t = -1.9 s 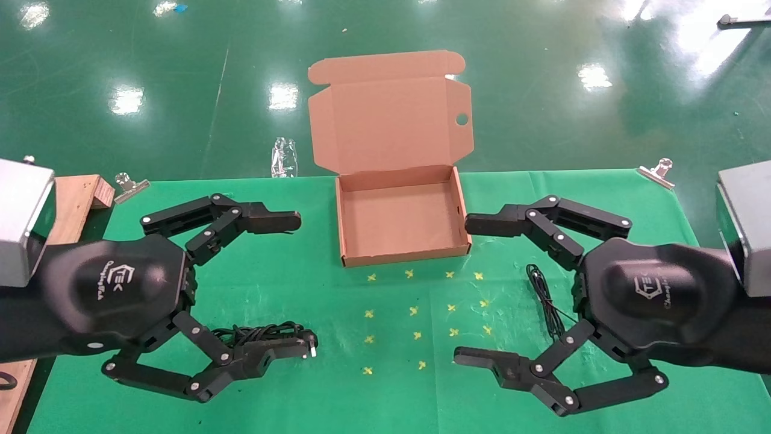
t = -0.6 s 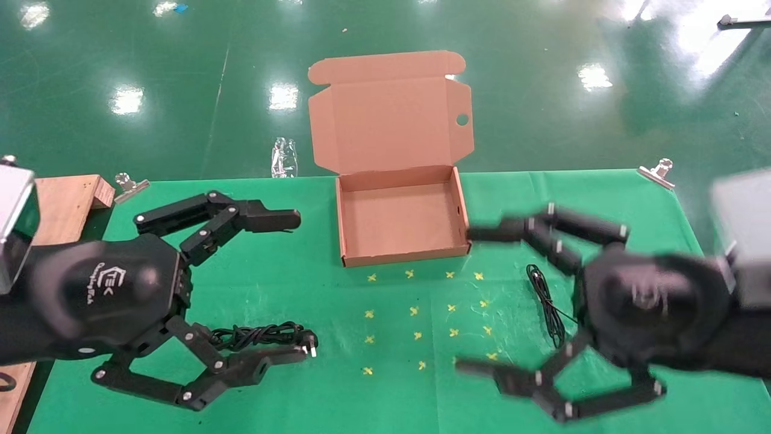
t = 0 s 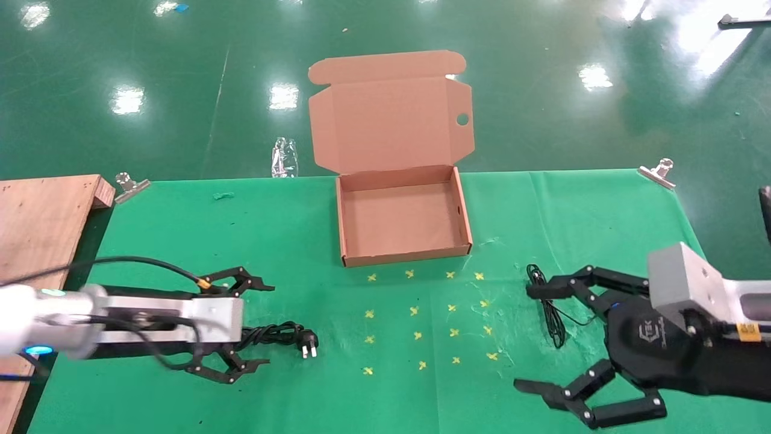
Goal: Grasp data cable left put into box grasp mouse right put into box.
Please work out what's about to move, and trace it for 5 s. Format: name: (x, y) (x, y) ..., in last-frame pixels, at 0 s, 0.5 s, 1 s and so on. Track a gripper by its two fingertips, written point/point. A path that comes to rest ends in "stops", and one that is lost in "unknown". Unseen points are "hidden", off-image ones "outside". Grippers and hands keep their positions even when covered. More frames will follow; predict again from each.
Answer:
black bundled power cable: (261, 338) (261, 338) (261, 338) (261, 338) (261, 338) (261, 338) (263, 330) (263, 326) (284, 280) (389, 213) (416, 215)
black wired mouse: (606, 301) (606, 301) (606, 301) (606, 301) (606, 301) (606, 301) (606, 301) (603, 303) (605, 277) (598, 223) (593, 204)
robot's left gripper: (254, 358)/(261, 304) (254, 351)/(257, 303) (253, 349)/(255, 302) (253, 349)/(255, 302) (253, 350)/(256, 302) (254, 348)/(256, 304) (257, 342)/(258, 310) (259, 332)/(259, 319) (266, 289)/(266, 280) (370, 228)/(369, 218) (401, 224)/(400, 215)
robot's right gripper: (534, 371)/(541, 299) (546, 378)/(554, 309) (568, 374)/(582, 324) (550, 325)/(569, 287) (542, 315)/(563, 281) (542, 314)/(562, 282) (541, 308)/(556, 285) (543, 301)/(550, 290) (555, 254)/(558, 251) (578, 187)/(581, 183) (597, 156)/(600, 152)

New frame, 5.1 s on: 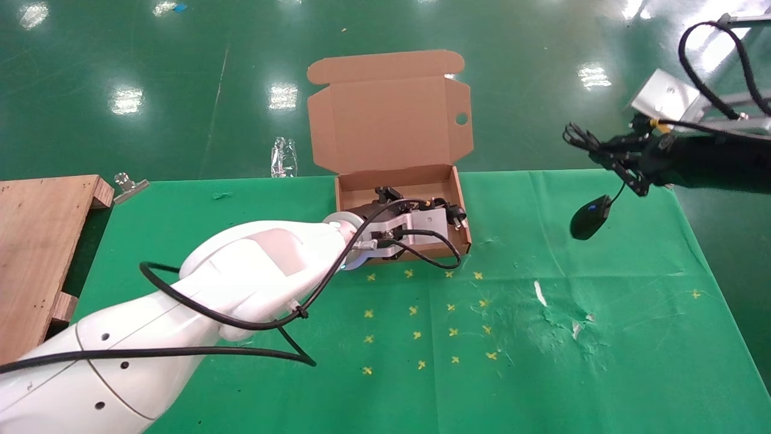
black wired mouse: (593, 201) (537, 156) (407, 163) (374, 203) (388, 219) (392, 225) stops
robot's left gripper: (400, 223)/(400, 214) (349, 195)/(344, 179) (239, 168)/(220, 140) (239, 172)/(214, 136) (238, 173)/(212, 135) (239, 173)/(213, 135) (239, 173)/(213, 135) (240, 184)/(214, 147) (258, 244)/(233, 210) (293, 287)/(271, 251) (320, 309)/(304, 257)
robot's right gripper: (597, 146)/(600, 142) (538, 115)/(540, 110) (405, 122)/(406, 117) (388, 174)/(390, 170) (416, 190)/(418, 185) (414, 193)/(420, 181) (413, 197)/(429, 170) (424, 202)/(447, 162) (443, 225)/(466, 170) (471, 296)/(483, 211) (482, 333)/(488, 233)

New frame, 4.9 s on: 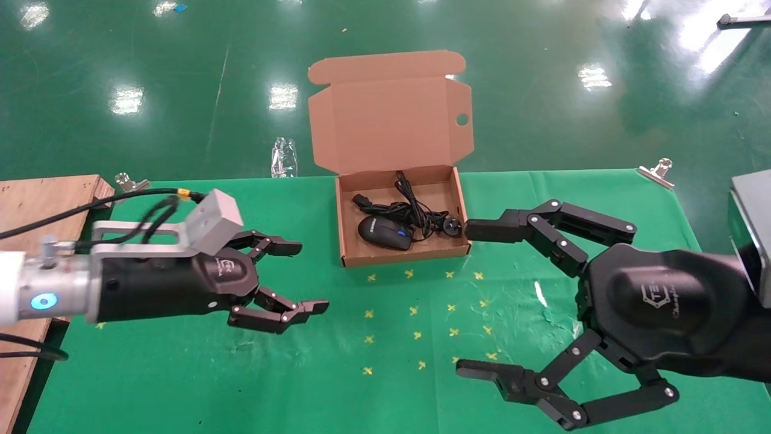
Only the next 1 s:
robot's left gripper: (316, 306)/(299, 258) (309, 328)/(302, 246) (283, 349)/(283, 239)

